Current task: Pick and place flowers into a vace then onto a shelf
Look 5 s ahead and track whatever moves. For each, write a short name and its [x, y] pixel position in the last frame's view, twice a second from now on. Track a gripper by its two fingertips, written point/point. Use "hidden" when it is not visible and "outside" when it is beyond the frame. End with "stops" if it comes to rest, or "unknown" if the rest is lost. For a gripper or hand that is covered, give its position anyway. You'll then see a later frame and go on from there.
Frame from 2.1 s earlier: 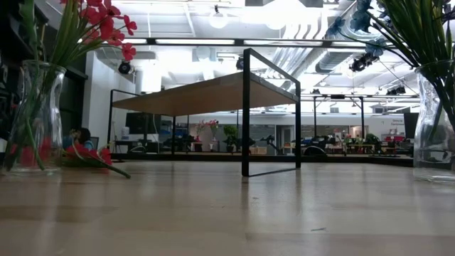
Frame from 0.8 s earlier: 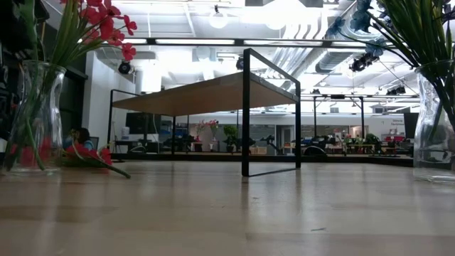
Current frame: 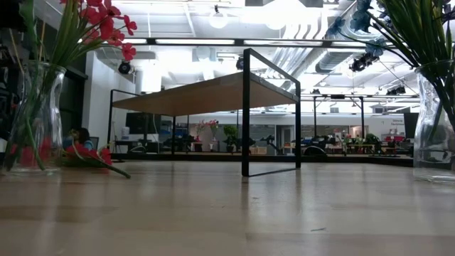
robot's right gripper: outside outside outside outside outside outside/[410, 11] outside outside outside outside outside

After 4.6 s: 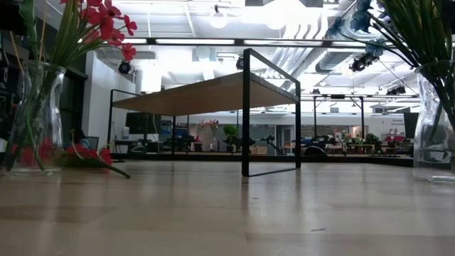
robot's left gripper: outside outside outside outside outside [2, 49]/[7, 42] outside outside outside outside outside
robot's right gripper: outside outside [423, 3]/[433, 27] outside outside outside outside outside outside outside outside

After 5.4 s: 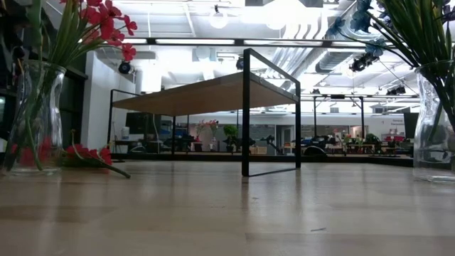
flower with thick green stem: [39, 57] [39, 57] [39, 57] [39, 57] [41, 57] [44, 57] [45, 57] [45, 57] [53, 57] stops
robot's left gripper: [6, 60]/[14, 58] [69, 48]/[73, 45] [76, 57]/[80, 54] [77, 59]/[81, 56] [80, 67]/[84, 64] [79, 66]/[83, 63] [76, 67]/[81, 64] [78, 64]/[82, 62] [81, 77]/[85, 75] [77, 96]/[82, 95] [95, 100]/[100, 99]

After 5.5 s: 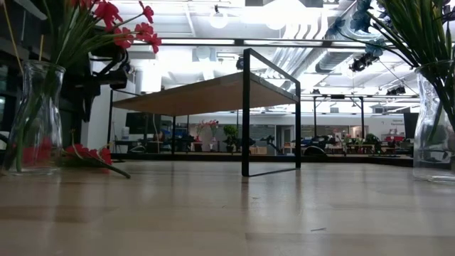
red flower bunch with short stem: [71, 157] [71, 157] [71, 157] [71, 157] [71, 157] [71, 157] [71, 157] [70, 158] [66, 158] [62, 158] [59, 152]
robot's left gripper: [93, 112]/[98, 111] [99, 113]/[104, 112] [96, 109]/[102, 108] [94, 113]/[99, 112] [76, 124]/[100, 124] [75, 126]/[111, 126] [69, 132]/[107, 134] [69, 151]/[108, 154] [67, 152]/[91, 155] [75, 154]/[81, 155] [80, 142]/[83, 142]

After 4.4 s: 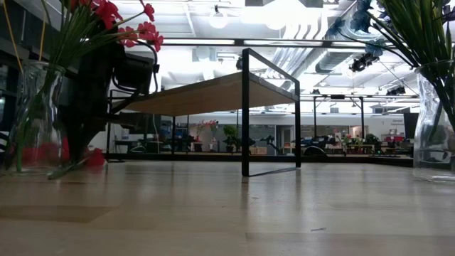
red flower bunch with short stem: [64, 159] [54, 156] [78, 139] [76, 113] [73, 87] hidden hidden hidden hidden hidden hidden
clear glass vase: [36, 119] [31, 119] [24, 118] stops
red flower bunch with long leaves: [83, 48] [78, 48] [70, 48] stops
flower with thick green stem: [55, 58] [48, 58] [40, 58] stops
robot's left gripper: [76, 154]/[80, 154] [74, 146]/[77, 147] [100, 119]/[103, 118] [103, 96]/[105, 95] [89, 68]/[91, 67] [88, 13]/[90, 12] outside outside outside outside outside

